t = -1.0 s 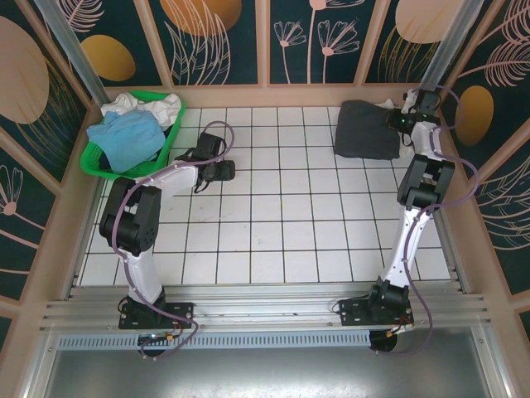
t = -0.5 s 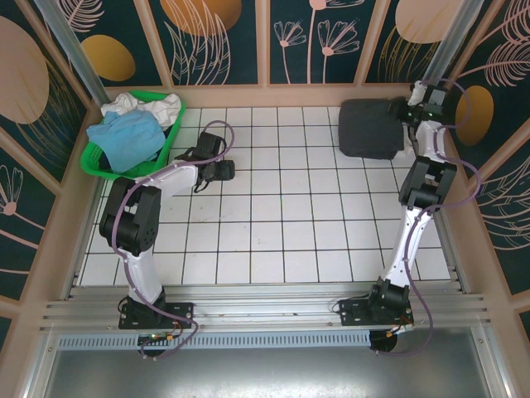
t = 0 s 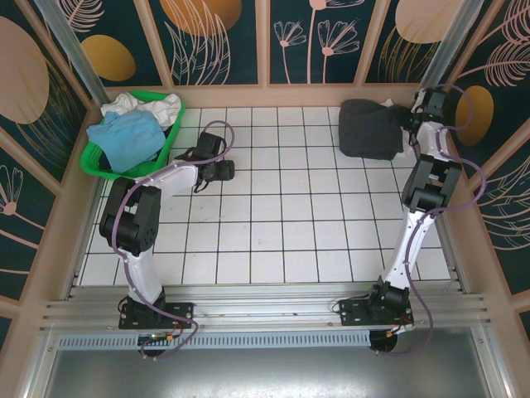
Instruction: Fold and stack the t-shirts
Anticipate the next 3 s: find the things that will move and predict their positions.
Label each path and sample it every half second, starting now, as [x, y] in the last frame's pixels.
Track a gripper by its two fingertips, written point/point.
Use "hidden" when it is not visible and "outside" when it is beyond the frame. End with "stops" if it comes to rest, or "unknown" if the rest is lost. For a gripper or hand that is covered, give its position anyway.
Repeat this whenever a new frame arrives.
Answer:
left gripper: [231, 172]/[231, 175] [231, 172]/[231, 175] [204, 165]/[220, 168] [150, 172]/[190, 166] [131, 185]/[171, 173] [133, 187]/[174, 177] [135, 189]/[177, 181]
right gripper: [395, 118]/[396, 114] [383, 131]/[389, 115] [366, 138]/[393, 129] [353, 159]/[396, 161] [356, 179]/[398, 189] [359, 179]/[400, 190] [361, 179]/[403, 191]

